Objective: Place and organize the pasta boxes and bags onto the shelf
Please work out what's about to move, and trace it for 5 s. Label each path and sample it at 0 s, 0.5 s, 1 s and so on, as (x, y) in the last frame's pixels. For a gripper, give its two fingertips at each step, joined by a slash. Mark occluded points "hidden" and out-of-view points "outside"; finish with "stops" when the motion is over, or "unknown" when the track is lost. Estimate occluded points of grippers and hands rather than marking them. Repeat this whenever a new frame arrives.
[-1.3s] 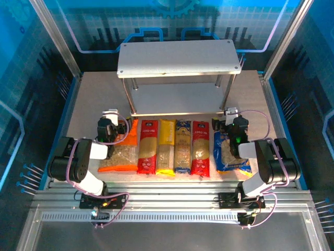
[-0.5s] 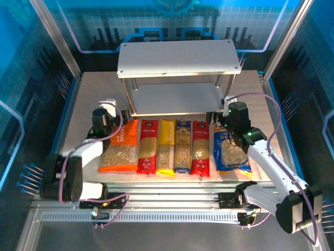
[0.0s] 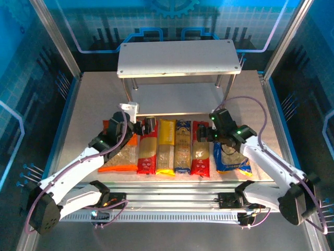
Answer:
red spaghetti packet: (200, 149) (200, 149) (200, 149) (200, 149) (202, 146) (205, 137) (203, 115) (200, 107) (198, 100) stops
robot's left gripper: (135, 114)/(152, 117) (133, 125)/(151, 127) (133, 126)/(151, 127) (133, 126)/(151, 127) (133, 125)/(150, 127) (132, 125)/(150, 127) (133, 123)/(150, 125) stops
robot's right gripper: (201, 134)/(218, 133) (195, 144)/(213, 143) (194, 149)/(211, 148) (193, 150)/(209, 149) (198, 149)/(204, 149) (203, 138)/(208, 137) (200, 116)/(205, 115) (198, 107)/(202, 106) (195, 102)/(200, 101) (192, 97)/(203, 95) (199, 103)/(206, 102)

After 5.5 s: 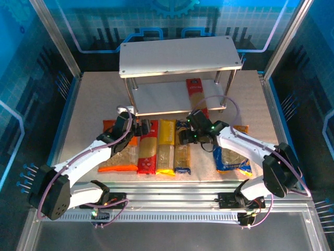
dark blue spaghetti packet: (183, 147) (183, 147) (184, 147) (185, 146) (184, 141) (183, 135) (182, 128) (179, 110) (177, 98) stops
robot's left gripper: (128, 123)/(146, 122) (127, 122)/(145, 121) (125, 125)/(143, 123) (124, 125)/(142, 123) (124, 125)/(142, 123) (123, 125)/(141, 123) (125, 126)/(142, 124) (125, 128)/(142, 126) (126, 127)/(143, 126) (128, 132)/(145, 131) (131, 135)/(148, 136)
robot's right gripper: (183, 138)/(198, 136) (177, 152)/(192, 149) (175, 152)/(190, 149) (180, 153)/(194, 150) (183, 152)/(189, 151) (185, 151)/(190, 150) (181, 130)/(185, 129) (177, 109)/(181, 108) (176, 105)/(180, 104) (173, 100)/(183, 98) (175, 100)/(190, 97)

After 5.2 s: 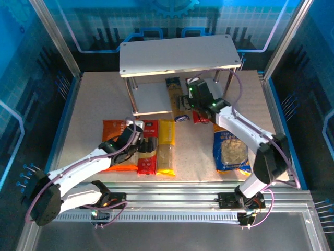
red spaghetti packet: (148, 147) (148, 147) (148, 147) (149, 144) (151, 131) (152, 118) (151, 107) (151, 97) (151, 96) (150, 99) (150, 99)
robot's left gripper: (135, 139)/(153, 141) (140, 143)/(157, 145) (140, 147)/(155, 148) (147, 147)/(150, 147) (146, 144)/(148, 144) (150, 119)/(152, 119) (149, 103)/(151, 103) (147, 98)/(149, 98) (146, 97)/(151, 97) (143, 96)/(154, 96) (145, 105)/(158, 106)
robot's right gripper: (180, 101)/(196, 98) (187, 108)/(204, 105) (187, 109)/(204, 106) (189, 109)/(205, 106) (189, 109)/(205, 107) (187, 111)/(203, 108) (185, 115)/(201, 112) (183, 117)/(199, 114) (182, 118)/(198, 114) (177, 123)/(192, 118) (168, 143)/(183, 138)

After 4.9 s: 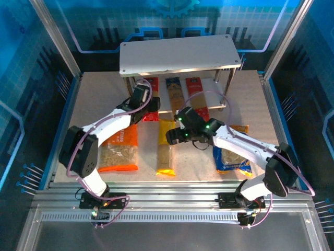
yellow spaghetti packet: (166, 147) (166, 147) (166, 147) (165, 147) (164, 148) (169, 141) (175, 132) (169, 112) (164, 98) stops
robot's left gripper: (144, 101)/(156, 101) (139, 112)/(152, 112) (129, 121)/(144, 122) (129, 121)/(144, 122) (128, 121)/(143, 122) (128, 121)/(143, 122) (131, 122)/(145, 122) (131, 120)/(145, 121) (130, 120)/(145, 121) (126, 120)/(141, 119) (118, 113)/(133, 109)
robot's right gripper: (170, 137)/(185, 132) (163, 154)/(179, 150) (157, 154)/(174, 149) (158, 153)/(171, 149) (163, 153)/(167, 152) (173, 158)/(176, 157) (177, 146)/(180, 145) (165, 110)/(168, 109) (162, 101)/(165, 101) stops

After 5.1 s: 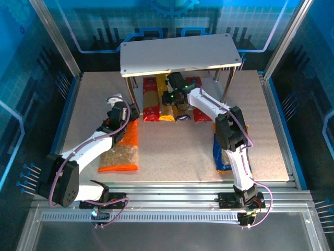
yellow spaghetti packet: (165, 97) (165, 97) (169, 95) (171, 94) (170, 95) (169, 98) stops
robot's left gripper: (117, 110)/(133, 105) (126, 98)/(135, 96) (129, 98)/(136, 96) (128, 98)/(136, 96) (128, 98)/(136, 96) (125, 99)/(136, 96) (121, 98)/(134, 94) stops
robot's right gripper: (165, 102)/(167, 102) (165, 102)/(167, 102) (168, 100)/(171, 100) (172, 98)/(175, 98) (170, 100)/(173, 100) (165, 103)/(174, 102) (162, 105)/(175, 105) (162, 107)/(174, 107) (159, 107)/(171, 108) (162, 107)/(173, 108) (164, 108)/(177, 108)

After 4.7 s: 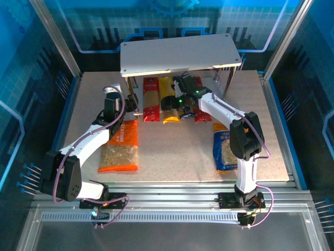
blue and orange pasta bag: (232, 149) (232, 149) (232, 149) (232, 149) (232, 149) (232, 149) (232, 148) (230, 145) (233, 129) (241, 93) (234, 47)
robot's left gripper: (120, 99)/(132, 96) (119, 99)/(132, 96) (119, 100)/(132, 96) (108, 102)/(123, 99) (140, 123)/(153, 125) (143, 126)/(156, 128) (143, 126)/(156, 128) (143, 125)/(156, 127) (143, 124)/(156, 125) (145, 115)/(158, 117) (146, 112)/(160, 114)
robot's right gripper: (163, 107)/(175, 108) (165, 109)/(177, 109) (162, 109)/(174, 109) (182, 107)/(197, 106) (219, 139)/(240, 140) (227, 147)/(246, 152) (222, 148)/(241, 153) (229, 147)/(231, 148) (233, 143)/(234, 143) (247, 99)/(248, 99) (241, 49)/(241, 49)

